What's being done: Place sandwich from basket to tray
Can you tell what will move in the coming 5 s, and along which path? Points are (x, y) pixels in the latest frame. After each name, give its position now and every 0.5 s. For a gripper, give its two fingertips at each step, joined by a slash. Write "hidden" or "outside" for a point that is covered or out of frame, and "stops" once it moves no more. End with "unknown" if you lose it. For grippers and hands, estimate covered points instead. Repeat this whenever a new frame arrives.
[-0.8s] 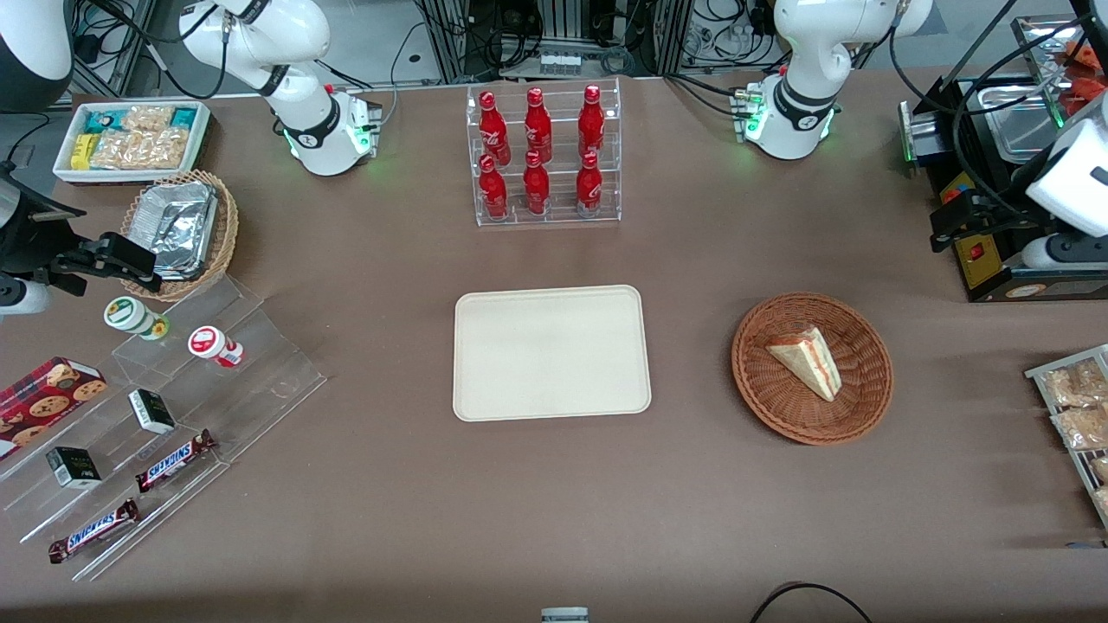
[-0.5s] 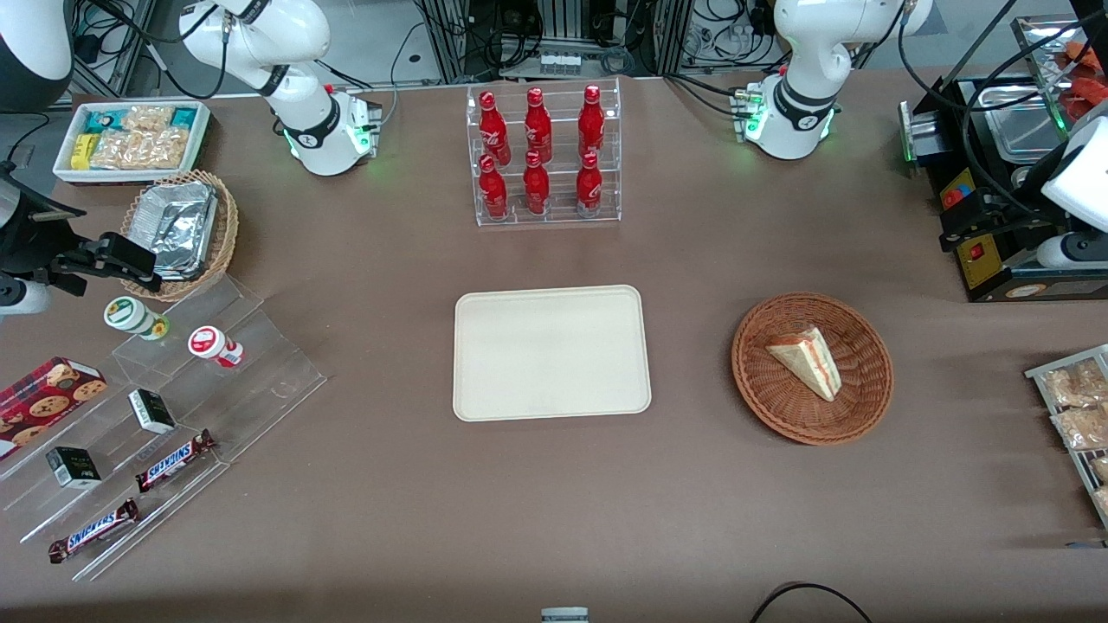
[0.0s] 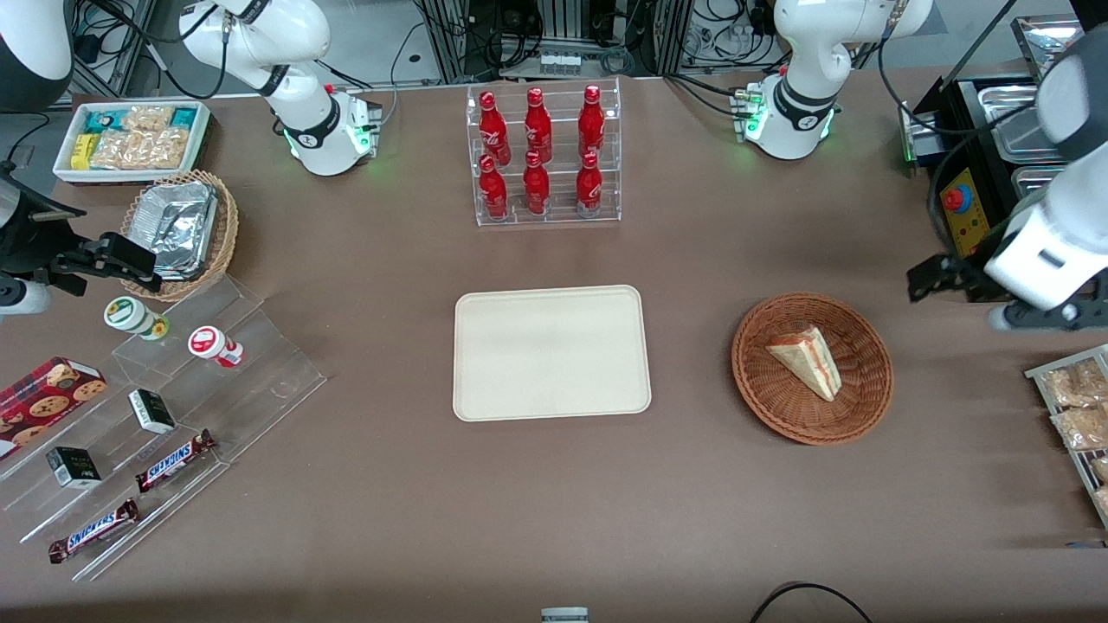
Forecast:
triangular sandwich: (809, 362) (809, 362) (809, 362) (809, 362) (809, 362) (810, 363) (811, 364) (815, 365) (811, 368) (721, 376) (627, 377)
gripper: (915, 295)/(983, 293) (859, 352)/(909, 333) (810, 352)/(848, 325) (798, 348)/(834, 320) (789, 350)/(823, 322) (787, 357)/(821, 330) (789, 360)/(813, 338) (807, 358)/(815, 352) (807, 352)/(814, 347) (704, 352)/(712, 350) (614, 348)/(622, 347)

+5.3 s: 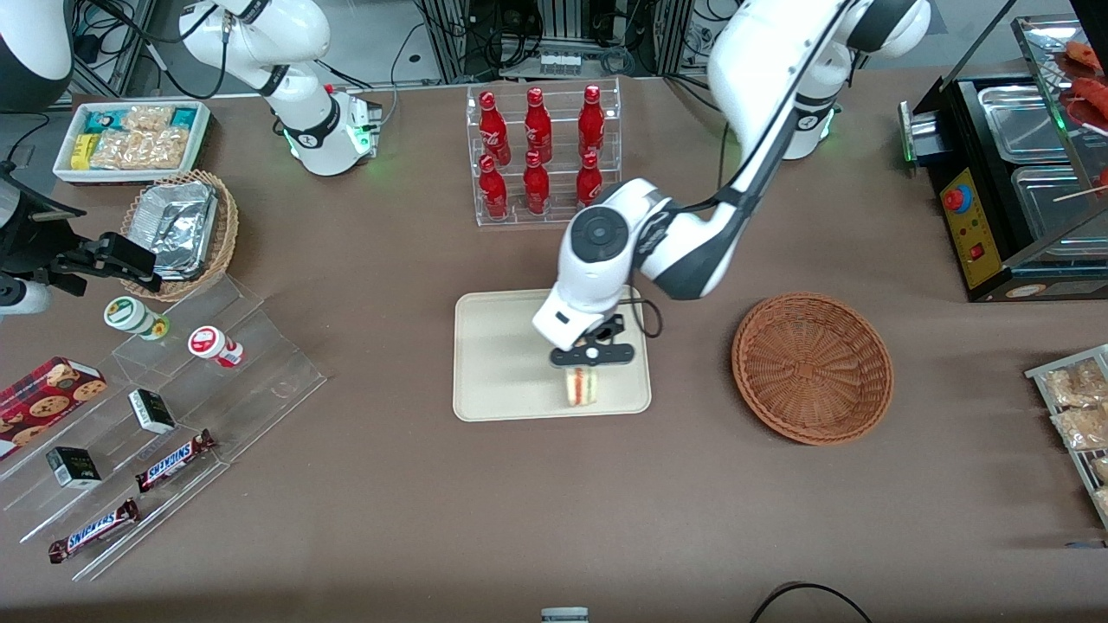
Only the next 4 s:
triangular sandwich: (582, 374) (554, 365) (546, 353) stops
gripper: (577, 346)/(585, 345) (551, 344)/(559, 344) (544, 336)/(552, 336) (528, 338)/(563, 339) (567, 355)/(619, 349) (663, 373)/(720, 355) (794, 334)/(859, 321) (891, 271)/(963, 266) (947, 234)/(1021, 237)

